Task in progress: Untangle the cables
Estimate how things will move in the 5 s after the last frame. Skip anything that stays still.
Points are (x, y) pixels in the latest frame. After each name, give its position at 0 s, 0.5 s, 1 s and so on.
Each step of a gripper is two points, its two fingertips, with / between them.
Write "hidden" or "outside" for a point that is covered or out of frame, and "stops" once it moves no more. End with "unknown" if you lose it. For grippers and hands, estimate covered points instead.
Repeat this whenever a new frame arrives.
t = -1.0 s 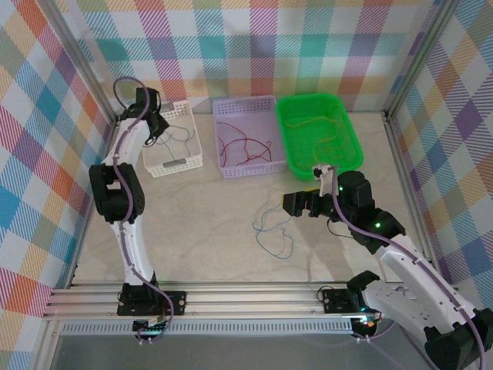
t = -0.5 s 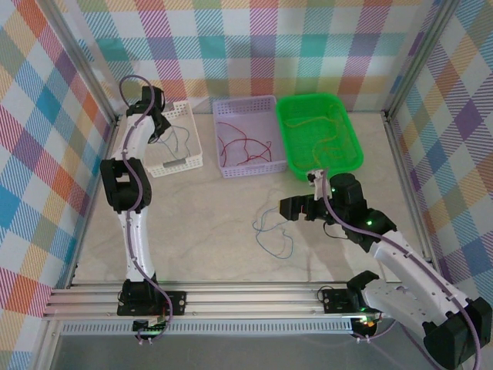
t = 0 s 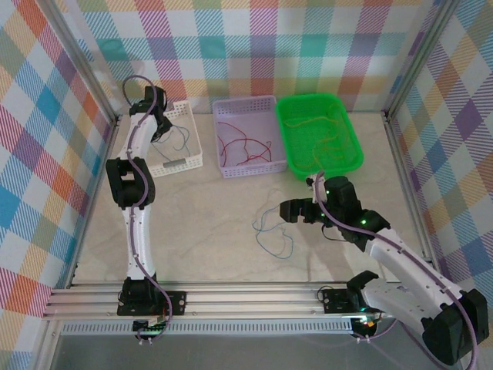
blue cable: (274, 230) (274, 230) (273, 230) (270, 230) (264, 226) (258, 232) (257, 231) (255, 231) (231, 201) (200, 165) (169, 128)
robot's left gripper: (151, 136)/(159, 131) (156, 135)/(178, 120) (163, 157)/(185, 139) (176, 187)/(199, 172) (207, 200)/(227, 189) (229, 194)/(243, 188) (235, 194)/(241, 192) (242, 195)/(242, 195) (216, 164)/(217, 164) (169, 99)/(169, 99) (138, 56)/(138, 56)
robot's right gripper: (281, 207)/(302, 204) (283, 218)/(307, 219) (275, 220)/(295, 223) (278, 217)/(281, 218) (264, 205)/(264, 205) (249, 209)/(249, 209) (247, 210)/(247, 210) (245, 210)/(246, 210) (253, 205)/(267, 197) (267, 207)/(285, 197) (263, 211)/(282, 200)

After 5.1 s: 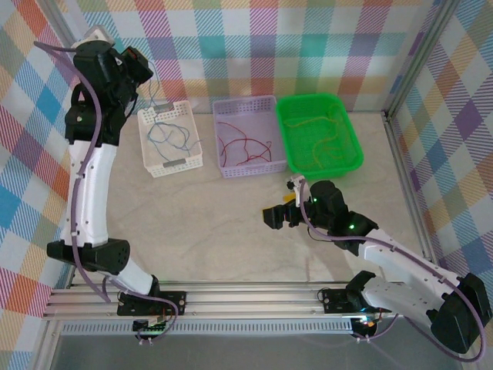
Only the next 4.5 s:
blue cable: (163, 121) (163, 124) (163, 136) (168, 143) (170, 149) stops
robot's left gripper: (136, 55)/(136, 55) (136, 65)/(136, 65) (152, 101)/(152, 101) (159, 123)/(163, 120) (156, 141)/(176, 127) (149, 155)/(176, 141) (147, 190)/(175, 180) (143, 187)/(170, 178) (149, 189)/(175, 184) (155, 184)/(180, 180)
robot's right gripper: (263, 210)/(282, 199) (261, 212)/(281, 201) (260, 215)/(278, 204) (260, 218)/(280, 208) (274, 204)/(299, 196) (330, 188)/(361, 190) (331, 188)/(359, 190) (332, 175)/(358, 177) stops

